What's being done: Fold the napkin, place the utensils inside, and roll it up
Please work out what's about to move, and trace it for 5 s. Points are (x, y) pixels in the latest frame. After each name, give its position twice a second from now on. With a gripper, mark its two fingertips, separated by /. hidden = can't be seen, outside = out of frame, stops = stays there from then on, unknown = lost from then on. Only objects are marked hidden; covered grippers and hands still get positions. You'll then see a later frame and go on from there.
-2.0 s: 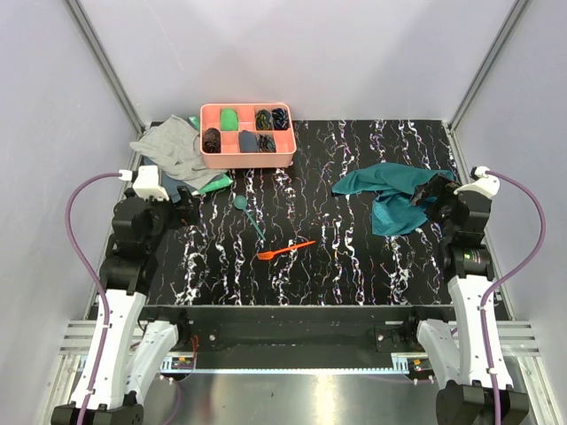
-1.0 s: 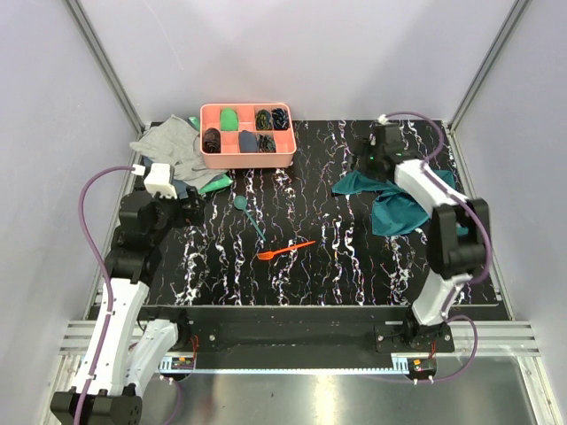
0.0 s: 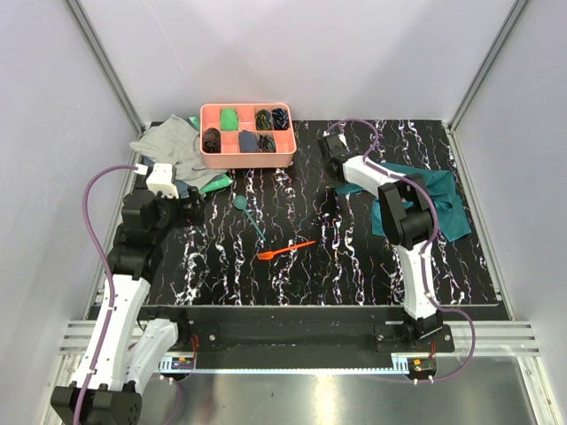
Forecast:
teal cloth napkin: (411, 198) (383, 206) (356, 212) (355, 211) (348, 212) (326, 216) (315, 218) (315, 218) (317, 216) (329, 203) (358, 174)
robot's left gripper: (171, 200)/(203, 202) (190, 210)/(217, 206) (256, 237)/(271, 235) (275, 237)/(281, 236) (274, 199)/(274, 199) (256, 201)/(256, 201) (254, 204)/(254, 204) (253, 207)/(253, 207) (252, 205)/(252, 205) (251, 165)/(251, 165) (250, 115)/(250, 115)
robot's right gripper: (334, 186)/(334, 186) (273, 214)/(287, 211) (350, 199)/(370, 206) (359, 205)/(378, 213) (361, 233)/(381, 244) (371, 197)/(380, 202) (352, 204)/(359, 208) (352, 211)/(355, 213) (364, 205)/(364, 205) (400, 159)/(400, 159) (485, 98)/(485, 98)

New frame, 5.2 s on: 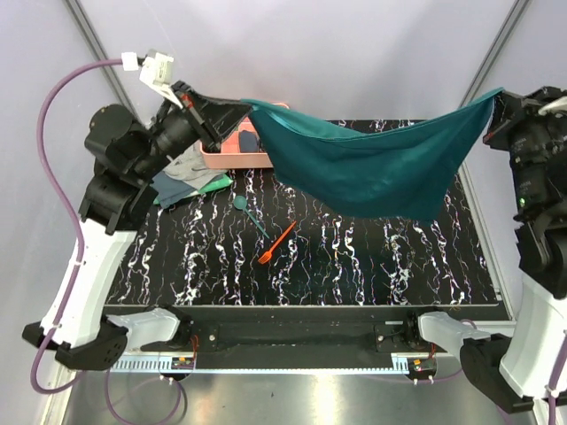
teal cloth napkin: (369, 164) (362, 188) (399, 139) (384, 175) (368, 198) (377, 200) (383, 195) (384, 195) (384, 195) (382, 196) (380, 199)
robot's left gripper: (252, 102)/(252, 102) (299, 101)/(299, 101) (295, 109)/(295, 109) (296, 98)/(296, 98) (308, 112)/(312, 111) (305, 128)/(324, 125) (241, 152)/(267, 153) (200, 187)/(229, 190) (194, 193)/(224, 196) stops
robot's right gripper: (500, 90)/(500, 90) (461, 98)/(461, 98) (518, 98)/(518, 98) (530, 86)/(530, 86) (455, 127)/(455, 127) (410, 141)/(435, 145) (328, 207)/(345, 204) (304, 248)/(314, 244) (308, 249)/(314, 245) (311, 248)/(311, 248) (304, 258)/(304, 258)

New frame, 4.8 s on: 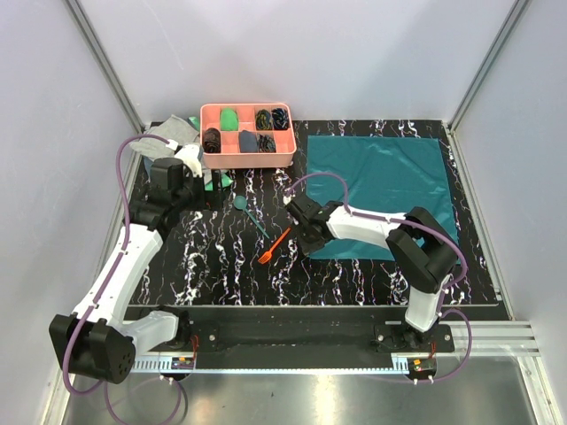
teal cloth napkin: (380, 198) (379, 201) (385, 196) (395, 188) (399, 184) (400, 182) stops
robot's right gripper: (307, 252)/(307, 252) (321, 231)/(321, 231) (366, 201)/(366, 201) (398, 174)/(398, 174) (414, 157)/(414, 157) (418, 147)/(418, 147) (419, 150)/(419, 150) (425, 143)/(425, 143) (425, 144)/(425, 144) (415, 140)/(438, 138) (369, 127)/(393, 130)

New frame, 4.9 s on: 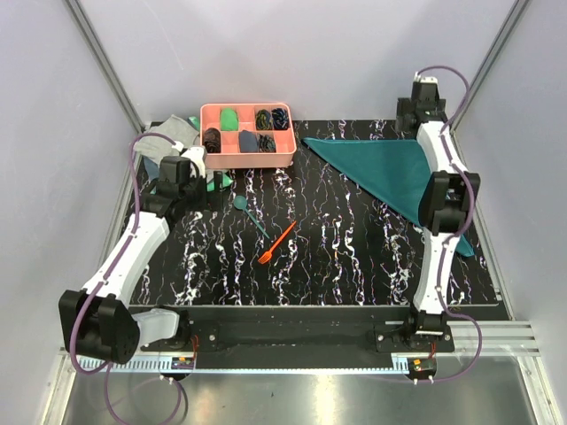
orange plastic fork: (276, 243) (276, 243) (276, 243) (273, 242) (271, 241) (270, 241) (280, 238) (330, 218) (379, 184) (389, 177) (392, 179)
robot's right gripper: (403, 127)/(428, 128) (299, 207)/(318, 211) (278, 222)/(294, 229) (269, 225)/(285, 232) (266, 220)/(278, 222) (263, 238)/(273, 237) (272, 241)/(272, 241) (324, 211)/(324, 211) (380, 182)/(380, 182) (393, 168)/(393, 168) (390, 178)/(390, 178)

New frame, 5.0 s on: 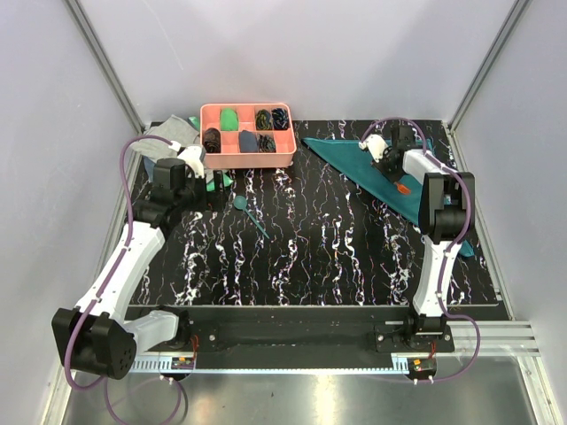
teal plastic spoon: (249, 215) (249, 215) (249, 215) (249, 215) (249, 215) (252, 217) (270, 228) (323, 208) (357, 197) (361, 197) (361, 196)
robot's right gripper: (390, 178)/(390, 178) (390, 179)/(393, 176) (374, 157)/(386, 149) (258, 210)/(267, 204) (246, 217)/(256, 210) (247, 219)/(252, 215) (258, 222)/(258, 222) (330, 206)/(330, 206) (366, 187)/(366, 187) (358, 193)/(362, 191) (358, 198)/(358, 198)

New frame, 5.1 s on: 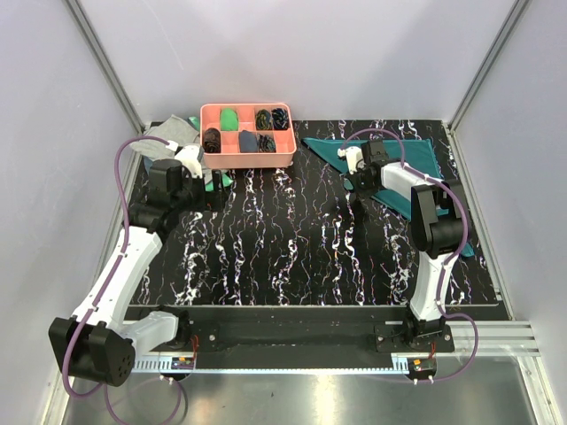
teal plastic spoon: (361, 196) (361, 195) (361, 195) (361, 194) (358, 208) (368, 197) (377, 187) (379, 183) stops
robot's right gripper: (358, 198)/(358, 198) (357, 194)/(361, 192) (357, 190)/(361, 187) (357, 189)/(357, 189) (355, 201)/(355, 201) (375, 171)/(375, 171) (375, 180)/(375, 180) (375, 179)/(375, 179) (373, 178)/(377, 176) (360, 198)/(364, 195) (364, 192)/(369, 188)

